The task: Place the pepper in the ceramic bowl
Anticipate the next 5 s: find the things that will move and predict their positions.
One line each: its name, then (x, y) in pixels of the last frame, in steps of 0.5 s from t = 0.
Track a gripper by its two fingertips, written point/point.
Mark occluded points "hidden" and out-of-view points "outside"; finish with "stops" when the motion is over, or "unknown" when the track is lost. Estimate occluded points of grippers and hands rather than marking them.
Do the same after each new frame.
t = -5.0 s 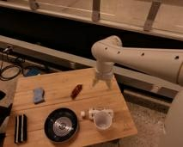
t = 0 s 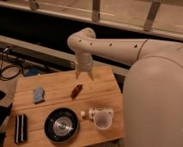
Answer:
robot's right gripper: (78, 79)/(94, 80) (75, 78)/(91, 79) (73, 76)/(89, 76) (73, 75)/(89, 76) (76, 78)/(91, 80) (74, 82)/(89, 84) (71, 83)/(86, 84) (71, 83)/(85, 84) (69, 84)/(84, 85) (68, 85)/(83, 86) (69, 87)/(83, 88)

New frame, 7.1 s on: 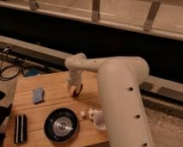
dark red pepper: (77, 91) (78, 91) (77, 91) (77, 91) (77, 91) (77, 91) (75, 90) (69, 88) (63, 93) (62, 98) (61, 104)
robot's right gripper: (68, 92)/(79, 92) (65, 92)/(78, 93) (67, 88)/(84, 89) (68, 88)/(85, 89) (72, 91)/(82, 92) (78, 91)/(80, 91) (76, 90)/(77, 90) (70, 85)/(71, 85) (62, 90)/(63, 90) (60, 96)/(61, 95) (59, 101)/(60, 100)

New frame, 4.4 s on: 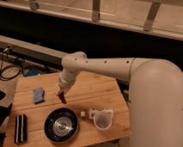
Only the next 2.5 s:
dark red pepper: (62, 97) (61, 103) (60, 109) (60, 113) (59, 117) (59, 118)
robot's right gripper: (61, 94)/(62, 94) (59, 99)/(61, 98) (59, 104)/(60, 104) (57, 108)/(59, 107) (52, 115)/(60, 111) (50, 116)/(61, 110)

